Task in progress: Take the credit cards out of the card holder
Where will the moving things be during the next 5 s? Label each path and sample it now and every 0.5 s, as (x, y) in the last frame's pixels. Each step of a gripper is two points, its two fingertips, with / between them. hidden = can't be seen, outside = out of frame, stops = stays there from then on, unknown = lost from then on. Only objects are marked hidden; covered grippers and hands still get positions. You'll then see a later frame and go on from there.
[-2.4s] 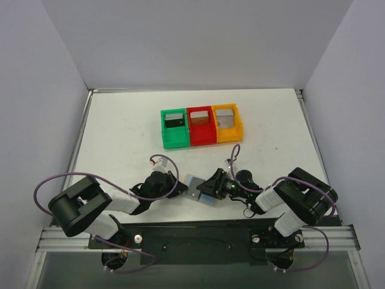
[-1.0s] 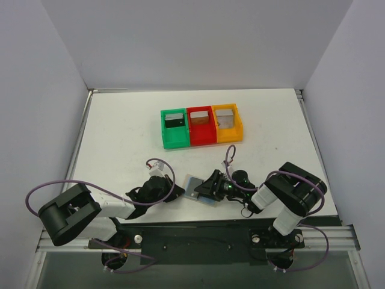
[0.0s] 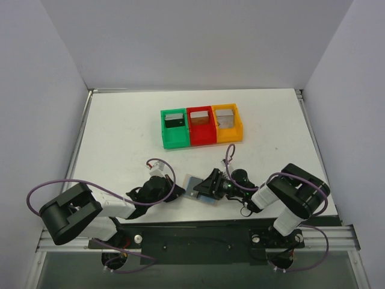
black credit card: (194, 188) (195, 188) (195, 187) (195, 187) (197, 187) (197, 187) (198, 188) (200, 188) (202, 187) stops

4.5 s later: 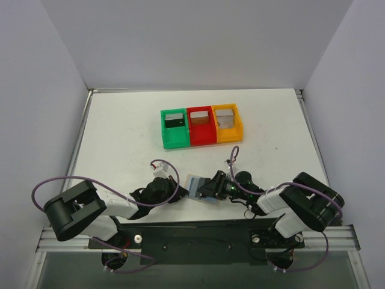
black credit card: (203, 188) (204, 188) (204, 189) (203, 191) (203, 193) (202, 195) (202, 197) (201, 199) (201, 201) (200, 203) (200, 205)
robot's left gripper: (187, 191)/(187, 191) (187, 191)/(187, 191) (186, 191)/(186, 191) (186, 192)/(186, 192) (180, 192)/(184, 191) (163, 171)/(171, 169) (179, 175)/(183, 178) (186, 183)/(187, 189) (191, 189)/(192, 195) (194, 198)/(194, 204) (191, 191)/(192, 203)
robot's right gripper: (198, 189)/(202, 191) (201, 191)/(203, 192) (203, 191)/(205, 192) (205, 193)/(206, 193) (213, 189)/(214, 189) (208, 177)/(209, 176) (203, 190)/(204, 189) (208, 202)/(208, 201) (205, 207)/(205, 206) stops

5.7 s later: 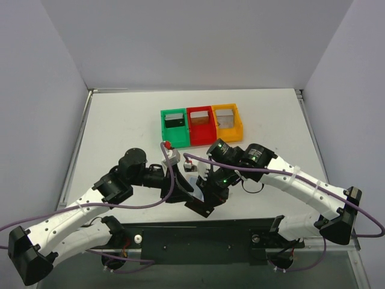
black credit card: (199, 207) (199, 202) (199, 197) (198, 193) (198, 188) (198, 183) (197, 178) (197, 178) (197, 183) (197, 185) (197, 186)
robot's left gripper: (193, 190)/(194, 198) (194, 193)/(194, 200) (194, 198)/(194, 199) (193, 197)/(193, 197) (190, 186)/(190, 186) (187, 175)/(187, 175) (186, 171)/(186, 171) (186, 172)/(186, 172) (187, 171)/(187, 176) (190, 175)/(189, 179) (188, 183)/(188, 184)
robot's right gripper: (206, 209)/(206, 208) (206, 209)/(206, 208) (206, 210)/(206, 208) (204, 213)/(207, 203) (205, 195)/(216, 180) (196, 184)/(207, 175) (199, 176)/(200, 175) (198, 184)/(198, 183) (199, 188)/(199, 187) stops

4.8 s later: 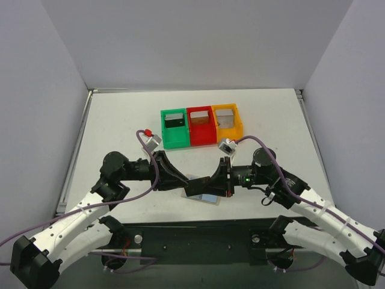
black credit card: (197, 186) (197, 187) (197, 178) (196, 177) (195, 176) (194, 175) (194, 174) (193, 173) (192, 172) stops
robot's left gripper: (189, 180)/(188, 183) (188, 184)/(188, 184) (183, 161)/(183, 161) (175, 136)/(175, 136) (173, 132)/(173, 132) (174, 129)/(174, 129) (171, 126)/(171, 126) (173, 133)/(173, 133) (178, 159)/(178, 159) (180, 163)/(180, 163) (180, 163)/(180, 163)
robot's right gripper: (200, 191)/(200, 190) (199, 191)/(199, 190) (203, 195)/(209, 181) (214, 201)/(221, 185) (218, 204)/(225, 187) (218, 206)/(226, 190) (217, 206)/(225, 191) (212, 187)/(225, 175) (210, 175)/(220, 160) (200, 170)/(205, 161) (194, 171)/(197, 167)

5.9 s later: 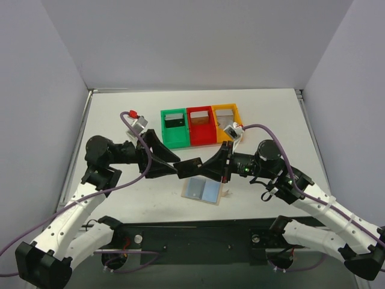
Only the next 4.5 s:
black credit card: (188, 168) (188, 164) (188, 159) (188, 155) (188, 150) (188, 146) (188, 142) (188, 137) (188, 133) (188, 130)
robot's left gripper: (180, 159)/(177, 170) (181, 160)/(180, 165) (190, 180)/(189, 187) (189, 182)/(188, 187) (191, 180)/(191, 184) (191, 182)/(191, 183) (192, 182)/(191, 184) (192, 183)/(192, 183) (185, 149)/(185, 149) (178, 130)/(178, 130)
robot's right gripper: (195, 170)/(196, 169) (201, 178)/(201, 177) (204, 185)/(205, 184) (205, 187)/(205, 185) (205, 187)/(205, 185) (205, 186)/(205, 184) (205, 186)/(206, 184) (204, 190)/(208, 177) (220, 191)/(229, 172) (225, 203)/(233, 183)

